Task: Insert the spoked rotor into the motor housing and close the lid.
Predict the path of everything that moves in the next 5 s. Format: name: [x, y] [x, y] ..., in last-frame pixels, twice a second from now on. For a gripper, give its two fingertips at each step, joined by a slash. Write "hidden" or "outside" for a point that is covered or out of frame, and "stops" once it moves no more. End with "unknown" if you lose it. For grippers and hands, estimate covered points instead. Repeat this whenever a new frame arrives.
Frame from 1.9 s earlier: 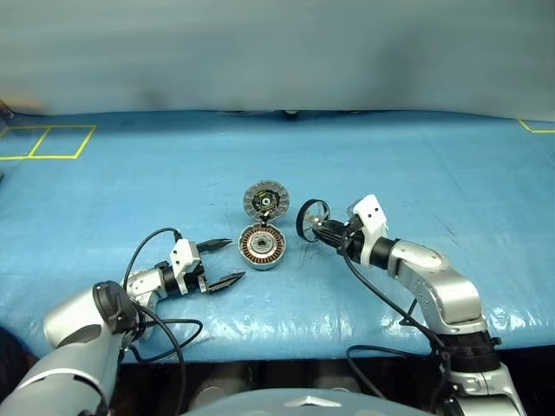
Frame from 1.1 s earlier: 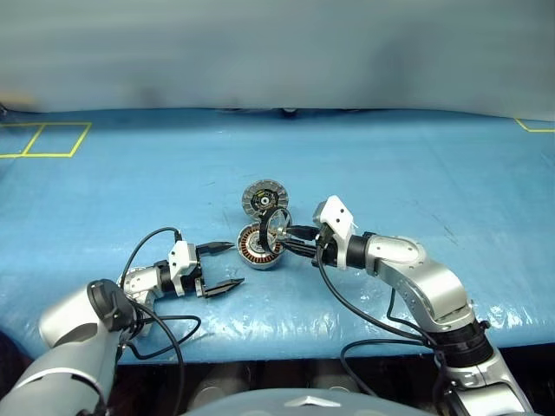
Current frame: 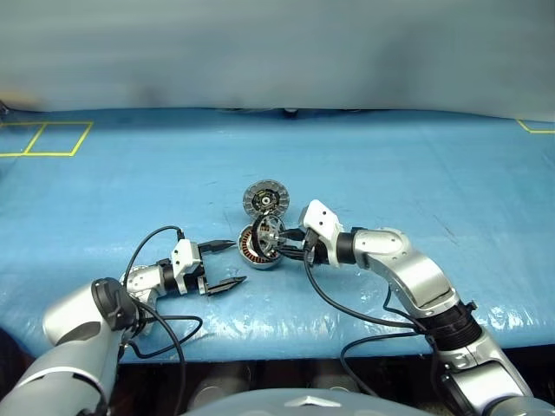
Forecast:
spoked rotor: [269, 237] [261, 243] [260, 243] [259, 243] [259, 242] [259, 242] [261, 242] [265, 242] stops
round silver motor lid: [265, 200] [265, 200] [265, 200] [265, 200] [265, 201] [265, 202] [268, 205] [270, 206] [272, 206] [273, 211] [274, 232]
left gripper: [236, 242]/[246, 277] [236, 242]/[246, 276] [227, 231]/[241, 263] [216, 218]/[235, 246] [231, 204]/[242, 219] [249, 191]/[254, 198] [257, 190]/[259, 193] [254, 191]/[256, 194] [264, 160]/[266, 163] [284, 180]/[285, 184] [281, 217]/[283, 220]
right gripper: [274, 249]/[278, 234] [264, 242]/[270, 225] [262, 237]/[266, 231] [264, 237]/[266, 236] [269, 238]/[271, 236] [275, 240]/[277, 237] [286, 235]/[287, 232] [292, 231]/[294, 228] [299, 228]/[301, 225] [302, 225]/[304, 222] [305, 223]/[307, 220]

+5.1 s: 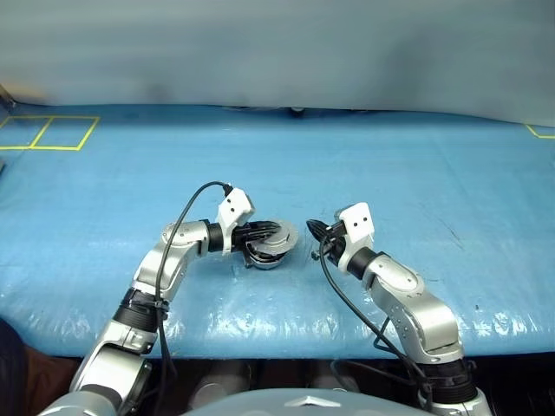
round silver motor lid: [274, 237] [273, 240] [273, 240] [272, 240] [271, 241] [271, 241] [264, 243] stops
left gripper: [279, 224]/[281, 228] [268, 234]/[270, 237] [256, 239]/[258, 242] [245, 245]/[247, 248] [245, 258]/[246, 260] [244, 270]/[245, 273] [246, 265]/[248, 267] stops
right gripper: [306, 223]/[308, 220] [292, 229]/[300, 219] [274, 237]/[291, 217] [258, 243]/[280, 218] [259, 245]/[279, 222] [260, 247]/[277, 226] [254, 249]/[272, 228] stops

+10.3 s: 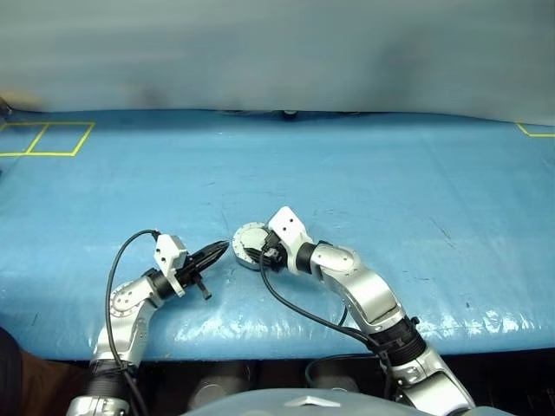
round motor housing: [255, 247] [258, 248] [261, 250] [261, 251] [260, 253] [259, 254] [264, 248] [286, 227] [276, 224] [266, 221] [251, 213]
round silver motor lid: [255, 243] [258, 244] [261, 244] [260, 246] [260, 248] [257, 251] [263, 244] [284, 222] [275, 220] [265, 217] [250, 210]
left gripper: [228, 241]/[230, 244] [238, 240]/[239, 243] [241, 242]/[243, 244] [241, 242]/[243, 245] [241, 243]/[243, 245] [241, 240]/[243, 242] [241, 231]/[244, 231] [238, 223]/[241, 219] [246, 221]/[249, 215] [254, 220]/[257, 210] [250, 212]/[252, 201]
right gripper: [244, 249]/[263, 228] [245, 250]/[265, 229] [246, 256]/[271, 231] [256, 252]/[273, 241] [267, 249]/[275, 251] [274, 246]/[278, 253] [281, 238]/[284, 246] [304, 217]/[304, 226] [295, 213]/[295, 222] [286, 210]/[287, 219] [285, 205]/[287, 215]

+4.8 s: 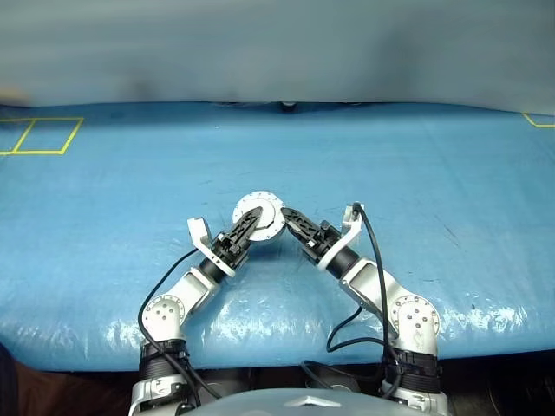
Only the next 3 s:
round motor housing: [260, 219] [223, 194] [211, 185] [218, 189] [212, 191] stops
round silver motor lid: [259, 216] [222, 192] [210, 181] [217, 184] [212, 186] stops
left gripper: [258, 218]/[262, 207] [223, 194]/[223, 183] [210, 182]/[208, 168] [211, 183]/[209, 165] [206, 178]/[216, 167] [241, 185]/[266, 199] [268, 206]/[290, 236]
right gripper: [281, 208]/[282, 218] [299, 197]/[301, 208] [308, 194]/[311, 205] [308, 197]/[311, 209] [313, 200]/[323, 209] [322, 209]/[346, 207] [323, 219]/[349, 204]

